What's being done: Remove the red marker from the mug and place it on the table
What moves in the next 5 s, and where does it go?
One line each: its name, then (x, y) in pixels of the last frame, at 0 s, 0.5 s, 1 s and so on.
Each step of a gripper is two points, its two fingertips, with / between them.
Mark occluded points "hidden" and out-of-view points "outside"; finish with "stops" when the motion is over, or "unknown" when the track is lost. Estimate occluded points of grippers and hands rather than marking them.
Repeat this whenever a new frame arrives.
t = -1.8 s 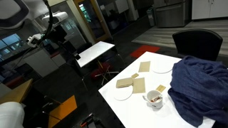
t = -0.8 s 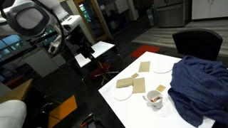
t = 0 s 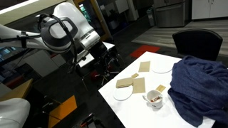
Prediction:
gripper: (113, 77)/(119, 66) (122, 86)/(129, 75) (132, 93)/(138, 81) (138, 97)/(143, 84) (141, 100)/(146, 88) (141, 101)/(146, 88) (144, 100)/(148, 89) (148, 98)/(150, 90) (148, 99)/(150, 93) (150, 100)/(152, 94) (153, 100)/(154, 95)

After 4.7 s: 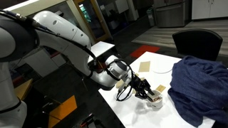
red marker: (156, 99) (156, 99) (156, 99) (156, 98) (155, 95) (151, 90) (147, 90) (145, 102) (146, 117) (146, 119) (147, 121)
gripper: (151, 100)/(153, 95) (153, 101)/(155, 96) (154, 101)/(156, 96) (155, 99)/(156, 97) (155, 96)/(155, 94) (150, 90)/(150, 88) (146, 87)/(146, 85) (144, 99)/(144, 96) (145, 119)/(146, 115) (145, 117)/(145, 114) (146, 123)/(146, 120)

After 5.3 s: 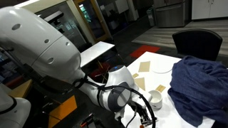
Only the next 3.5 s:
red marker: (148, 124) (153, 125) (158, 126) (162, 127) stops
gripper: (150, 123)/(149, 120) (156, 124)/(155, 121) (160, 126)/(159, 123) outside/(160, 121) outside/(163, 114) (168, 117)/(162, 103) (162, 104)/(158, 90) (160, 100)/(156, 86)

